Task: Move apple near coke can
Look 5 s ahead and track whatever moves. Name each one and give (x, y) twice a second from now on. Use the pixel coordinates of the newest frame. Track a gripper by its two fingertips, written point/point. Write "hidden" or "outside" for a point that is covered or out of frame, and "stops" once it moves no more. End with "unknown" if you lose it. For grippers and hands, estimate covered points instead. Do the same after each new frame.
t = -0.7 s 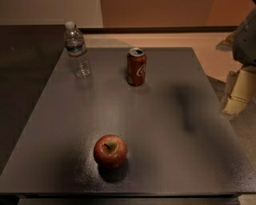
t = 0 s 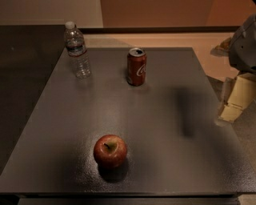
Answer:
red apple: (110, 152) (110, 152) (110, 152) (110, 152) (110, 152) (110, 151) (110, 151) (123, 137) (142, 112) (157, 90) (159, 84)
robot gripper: (220, 123)/(212, 53) (194, 144)/(185, 69) (165, 163)/(154, 82) (141, 181)/(131, 96) (128, 183)/(119, 110) (119, 177)/(113, 123) (111, 170)/(106, 137) (123, 156)/(119, 123) (141, 129)/(140, 100) (153, 105)/(157, 81) (154, 98)/(159, 76)

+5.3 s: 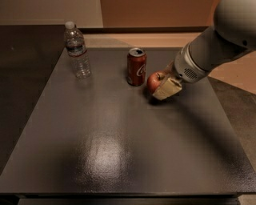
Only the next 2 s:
red apple: (159, 83) (156, 85) (155, 86) (155, 87) (154, 88)
robot gripper: (154, 96)/(159, 75) (152, 97)/(157, 77) (151, 100)/(158, 75) (150, 105)/(162, 71) (150, 110)/(165, 68)

